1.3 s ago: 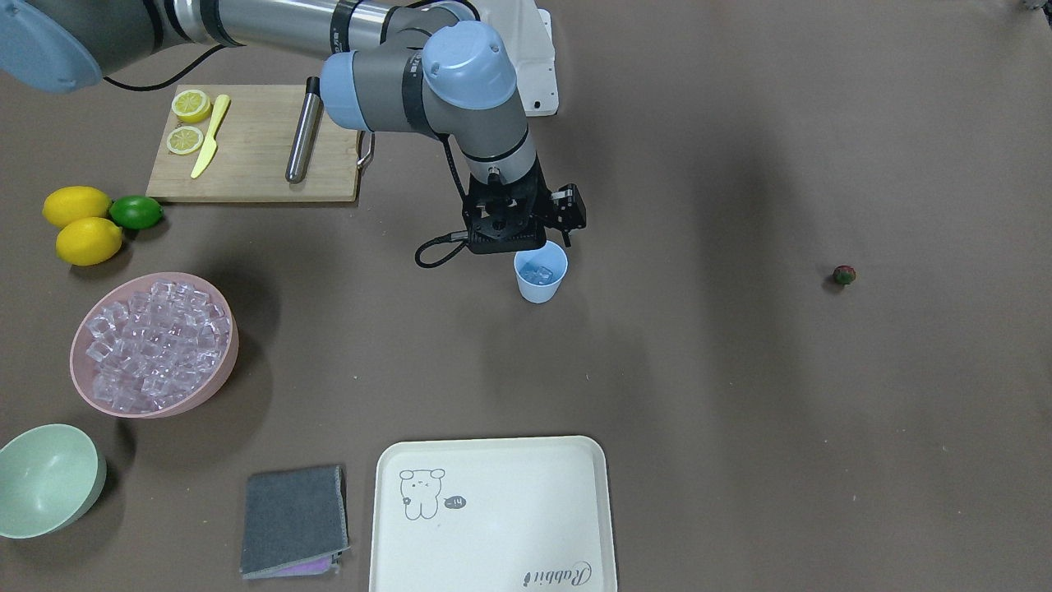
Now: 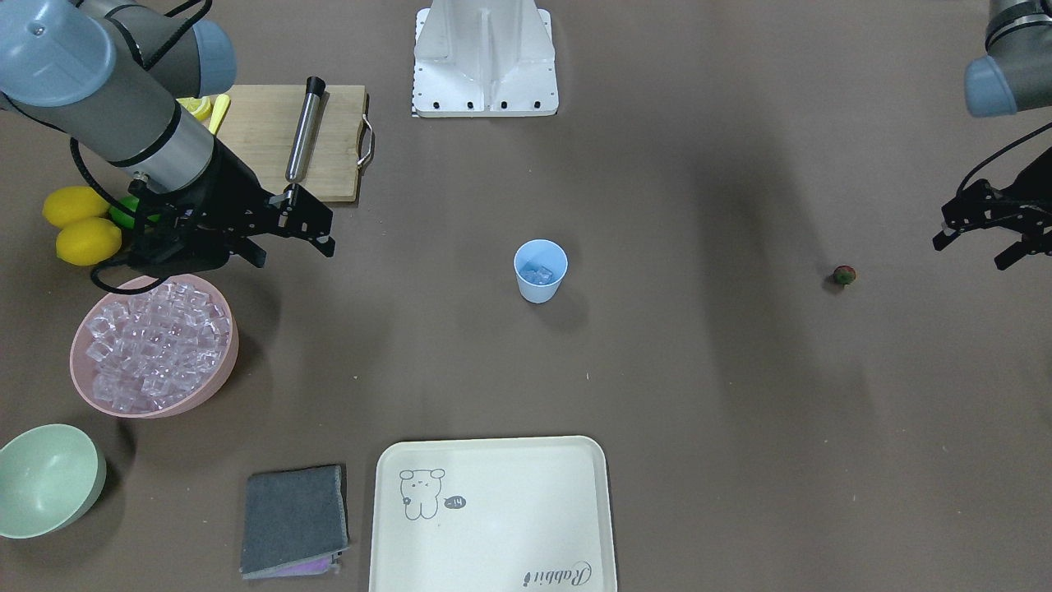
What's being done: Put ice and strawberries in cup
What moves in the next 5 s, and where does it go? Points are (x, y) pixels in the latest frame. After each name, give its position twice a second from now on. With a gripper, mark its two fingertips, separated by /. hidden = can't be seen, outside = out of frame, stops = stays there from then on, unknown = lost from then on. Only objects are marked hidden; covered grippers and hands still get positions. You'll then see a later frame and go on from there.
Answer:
red strawberry: (843, 276) (843, 276) (843, 276) (843, 276) (842, 276) (812, 273) (754, 267) (686, 261) (586, 254) (545, 257) (546, 267)
right gripper: (937, 248)/(1001, 268) (877, 256)/(938, 273) (834, 264)/(891, 279) (829, 270)/(879, 285) (830, 274)/(861, 285) (801, 274)/(822, 282) (743, 269)/(765, 276) (674, 263)/(697, 269) (575, 256)/(599, 260) (527, 251)/(560, 255) (518, 246)/(565, 253)

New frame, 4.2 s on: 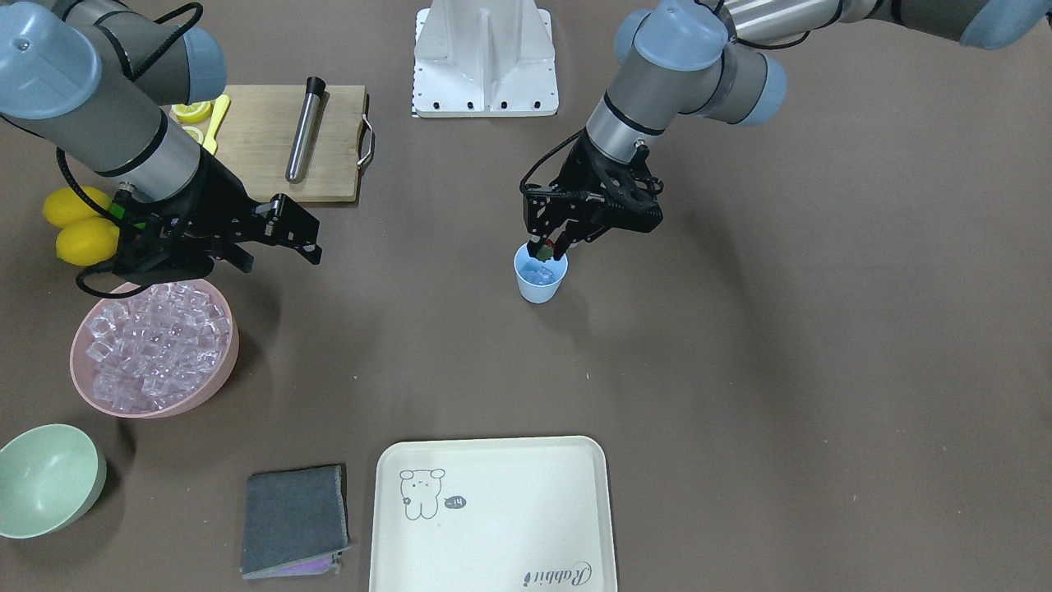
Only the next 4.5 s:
red strawberry: (544, 252) (546, 261) (547, 271) stops
left gripper: (316, 261)/(248, 270) (316, 261)/(248, 269) (316, 261)/(248, 268) (293, 258)/(224, 268) outside outside outside outside outside outside
right gripper: (533, 253)/(557, 257) (523, 249)/(562, 254) (514, 244)/(567, 252) (570, 258)/(636, 271) outside outside outside outside outside outside

